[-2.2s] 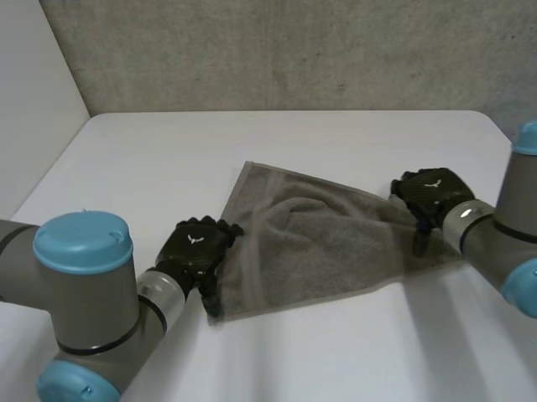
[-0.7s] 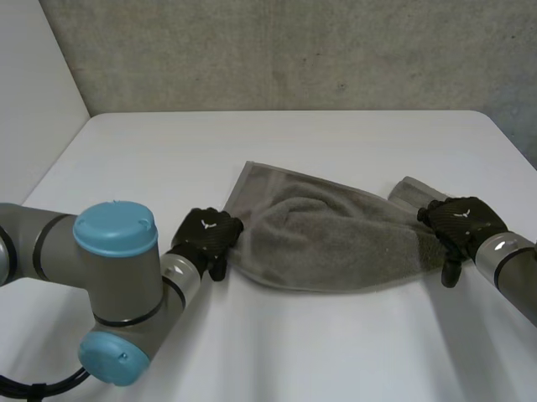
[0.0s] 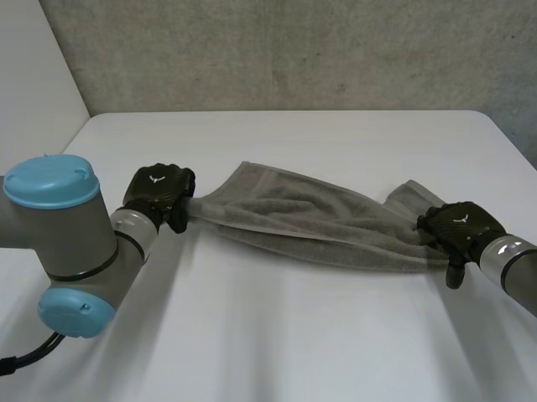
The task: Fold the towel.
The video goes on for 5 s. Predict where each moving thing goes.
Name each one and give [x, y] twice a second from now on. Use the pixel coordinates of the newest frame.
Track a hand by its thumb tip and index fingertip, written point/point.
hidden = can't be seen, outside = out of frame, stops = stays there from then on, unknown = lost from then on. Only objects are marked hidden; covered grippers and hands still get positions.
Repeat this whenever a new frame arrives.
gray towel: [323, 222] [357, 216] [325, 227] [317, 237] [314, 239] [314, 239] [313, 238] [312, 236] [298, 199] [288, 148] [280, 158]
left robot hand: [180, 229]/[190, 196] [163, 193]/[172, 162] [131, 175]/[139, 147] [134, 189]/[141, 163] [136, 196]/[144, 170] [136, 198]/[144, 172] [137, 199]/[144, 173] [138, 200]/[145, 173] [115, 135]/[124, 102] [112, 58]/[121, 27] [133, 110]/[142, 84]
right robot hand: [453, 285]/[420, 225] [478, 173]/[462, 148] [415, 180]/[394, 153] [412, 249]/[381, 195] [430, 296]/[408, 260] [429, 287]/[409, 257] [429, 278]/[410, 254] [430, 271]/[412, 248] [457, 181]/[435, 159] [448, 62]/[430, 43] [415, 115]/[397, 96]

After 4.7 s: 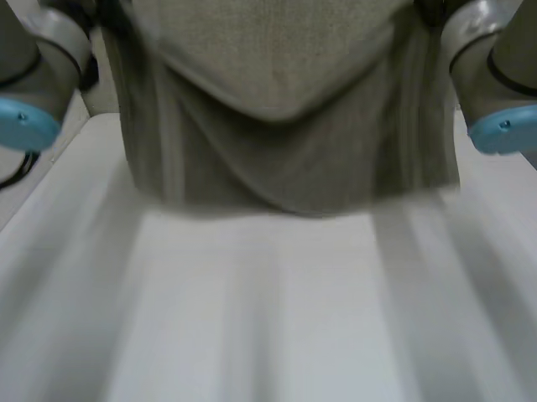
gray towel: [287, 130] [276, 177] [280, 209] [279, 222] [272, 209] [275, 217] [277, 216] [325, 224] [286, 227] [270, 229] [267, 231]
left robot hand: [119, 35]/[128, 8] [142, 159]/[151, 134] [109, 201]/[122, 171] [109, 205]/[117, 177] [121, 191]/[122, 165] [145, 200]/[138, 131] [155, 217]/[156, 143] [158, 222]/[160, 146] [157, 225]/[160, 148] [160, 227]/[163, 150] [163, 228]/[167, 151]
right robot hand: [432, 21]/[417, 4] [403, 177]/[383, 157] [446, 211]/[420, 189] [435, 201]/[415, 184] [401, 177]/[389, 162] [409, 202]/[388, 145] [432, 237]/[414, 209] [460, 173]/[449, 156] [293, 232]/[257, 194] [248, 258]/[207, 215] [247, 266]/[206, 224]

